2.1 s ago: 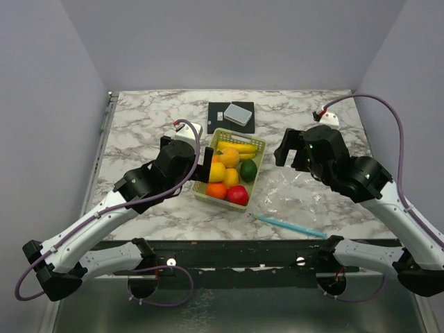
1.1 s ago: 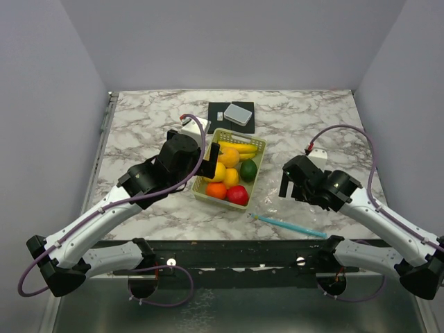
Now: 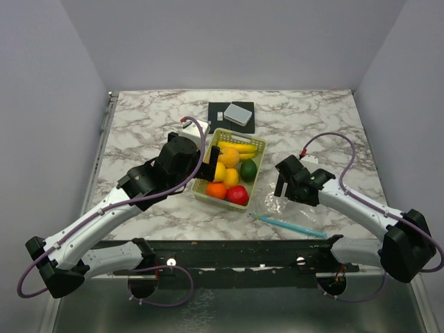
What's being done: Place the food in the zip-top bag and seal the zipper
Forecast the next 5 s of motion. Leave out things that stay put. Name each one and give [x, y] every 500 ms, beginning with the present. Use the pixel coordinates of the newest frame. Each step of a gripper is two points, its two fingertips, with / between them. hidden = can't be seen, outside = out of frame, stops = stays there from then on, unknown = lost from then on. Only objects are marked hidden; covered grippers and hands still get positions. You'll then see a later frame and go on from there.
clear zip-top bag with blue zipper: [291, 200] [293, 201] [292, 192] [288, 177] [279, 161] [248, 157] [217, 159] [202, 164] [197, 169] [188, 177] [180, 184]
robot's left gripper: [189, 153]/[216, 162] [189, 153]/[216, 162] [189, 153]/[216, 162] [190, 153]/[216, 163] [187, 152]/[214, 162] [174, 156]/[203, 163] [159, 166]/[188, 170] [151, 173]/[181, 175] [152, 172]/[182, 174] [163, 171]/[192, 174] [168, 173]/[194, 177]
robot's right gripper: [281, 192]/[305, 199] [284, 200]/[296, 204] [289, 201]/[289, 201] [288, 182]/[288, 182] [278, 165]/[278, 165] [248, 162]/[248, 162] [220, 159]/[220, 159] [207, 168]/[207, 168] [207, 176]/[212, 169] [213, 170]/[222, 161] [221, 176]/[232, 169]

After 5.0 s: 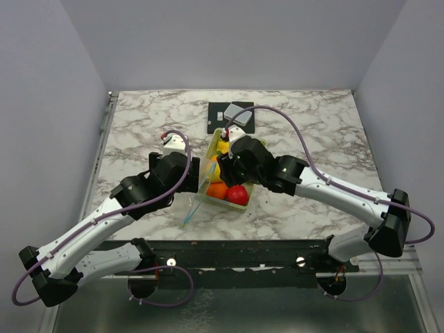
clear zip-top bag with blue zipper: [180, 184] [180, 184] [180, 184] [180, 184] [181, 184] [183, 182] [186, 180] [192, 175] [195, 174] [196, 172] [199, 169]
robot's left gripper: [168, 173]/[194, 176] [174, 181]/[198, 183] [184, 192]/[206, 194] [183, 192]/[200, 193] [186, 192]/[196, 193] [190, 195]/[190, 195] [193, 187]/[193, 187] [196, 181]/[196, 181] [198, 179]/[198, 179] stops
robot's right gripper: [220, 176]/[231, 169] [230, 180]/[242, 175] [233, 184]/[245, 180] [235, 184]/[247, 180] [235, 185]/[248, 180] [235, 185]/[248, 180] [230, 188]/[241, 183] [213, 184]/[224, 180] [205, 177]/[217, 174] [209, 173]/[218, 172] [214, 172]/[214, 172]

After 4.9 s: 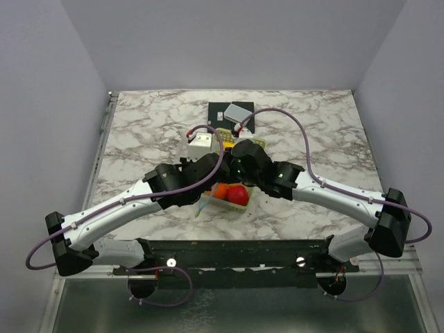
clear zip-top bag with blue zipper: [198, 171] [205, 163] [203, 163] [203, 164] [200, 165] [197, 165] [195, 165] [193, 165] [192, 164] [191, 163] [187, 163]
robot's left gripper: [200, 176]/[200, 176] [195, 175]/[200, 175] [189, 169]/[196, 169] [191, 166]/[196, 167] [193, 164]/[193, 164] [185, 157]/[185, 157] [180, 156]/[180, 156] [178, 157]/[178, 157] [182, 156]/[182, 156] [177, 153]/[177, 153] [174, 153]/[174, 153]
robot's right gripper: [214, 172]/[214, 172] [210, 162]/[210, 162] [207, 162]/[207, 162] [205, 162]/[205, 162] [204, 163]/[204, 163] [211, 167]/[211, 167] [221, 169]/[221, 169] [221, 166]/[221, 166] [217, 163]/[226, 162] [223, 154]/[237, 153] [244, 169]/[258, 169]

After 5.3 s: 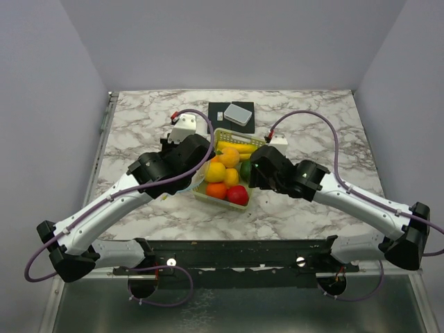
pale green plastic basket: [230, 169] [230, 169] [230, 169] [230, 169] [237, 173] [247, 174] [256, 175] [262, 176] stops
large round yellow fruit: [216, 172] [216, 172] [216, 172] [216, 172] [223, 178] [233, 180] [244, 181] [250, 182] stops
small yellow lemon: [230, 178] [230, 178] [230, 178] [230, 178] [239, 182] [248, 183] [258, 184] [264, 185] stops
orange: [216, 190] [216, 190] [216, 190] [216, 190] [227, 196] [237, 198] [247, 199] [253, 200] stops
red apple: [237, 195] [237, 195] [237, 195] [237, 195] [249, 198] [259, 199] [269, 201] [275, 201] stops
dark green avocado: [248, 170] [248, 170] [248, 170] [248, 170] [254, 171] [263, 172] [273, 173] [278, 174] stops
yellow-orange peach: [229, 157] [229, 157] [229, 157] [229, 157] [234, 161] [243, 163] [252, 164] [257, 165] [257, 165] [257, 165] hidden
yellow bananas: [237, 150] [237, 150] [237, 150] [237, 150] [240, 152] [247, 153] [255, 155] [259, 155] [259, 155] hidden hidden
orange-yellow mango: [215, 167] [215, 167] [215, 167] [215, 167] [219, 173] [227, 176] [236, 178] [241, 179] stops
robot's right gripper: [250, 177]/[265, 178] [252, 176]/[266, 178] [252, 176]/[262, 178] [256, 177]/[257, 177] [266, 177]/[266, 177] [286, 179]/[286, 179] [286, 176]/[296, 176] [276, 155]/[287, 156] [252, 159]/[262, 159] [232, 168]/[243, 169] [227, 172]/[238, 173]

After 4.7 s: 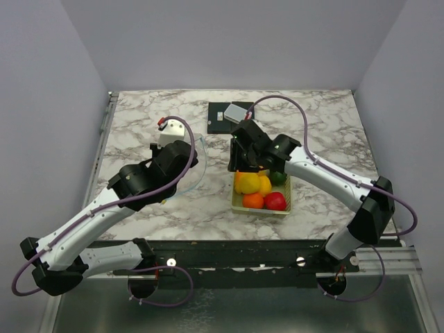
clear zip-top bag with blue zipper: [178, 166] [176, 166] [176, 166] [177, 166] [181, 168] [185, 170] [187, 172] [190, 173] stops
pale green plastic basket: [262, 176] [262, 176] [262, 176] [267, 176] [280, 174] [283, 172] stops
large round yellow fruit: [250, 182] [250, 182] [251, 183] [256, 183] [269, 183] [274, 182] [274, 182] [274, 182] [274, 182] [274, 181] [275, 170]
small yellow lemon: [264, 185] [264, 185] [264, 185] [270, 185] [282, 183] [285, 180] stops
orange: [253, 200] [253, 200] [253, 200] [259, 200] [273, 199] [280, 198] stops
red apple: [275, 201] [275, 201] [275, 201] [282, 200] [295, 198] [301, 194] stops
orange-yellow mango: [241, 179] [241, 179] [241, 179] [247, 179] [259, 180] [264, 179] stops
robot's left gripper: [169, 157]/[169, 157] [167, 158]/[167, 158] [166, 158]/[166, 158] [167, 158]/[167, 158] [173, 160]/[173, 160] [177, 161]/[177, 161] [178, 163]/[178, 163] [182, 164]/[182, 164] stops
robot's right gripper: [229, 168]/[240, 169] [225, 175]/[236, 176] [229, 177]/[235, 178] [236, 178]/[236, 178] [254, 177]/[254, 177] [253, 175]/[261, 174] [251, 168]/[274, 166] [264, 178]/[289, 176] [262, 178]/[286, 175] [267, 180]/[283, 178] [269, 168]/[284, 166]

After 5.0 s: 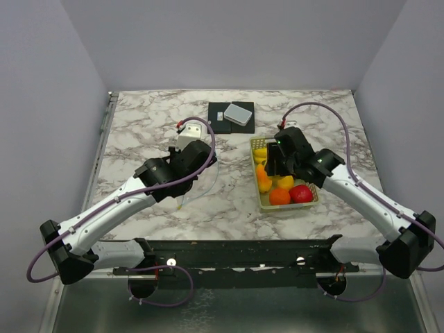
clear zip-top bag with blue zipper: [191, 173] [193, 173] [194, 173] [196, 173] [200, 174] [200, 175] [202, 177] stops
large round yellow fruit: [275, 170] [253, 161] [232, 156] [214, 170] [214, 177] [220, 181] [212, 185] [209, 187] stops
robot's left gripper: [184, 165]/[184, 165] [186, 164]/[186, 164] [188, 164]/[188, 164] [190, 164]/[190, 164] stops
robot's right gripper: [269, 168]/[284, 166] [248, 161]/[262, 159] [227, 157]/[239, 153] [208, 168]/[220, 164] [209, 178]/[223, 173] [215, 181]/[230, 176] [206, 183]/[227, 177] [219, 171]/[240, 165] [248, 184]/[267, 181] [234, 193]/[247, 193] [225, 195]/[234, 195]

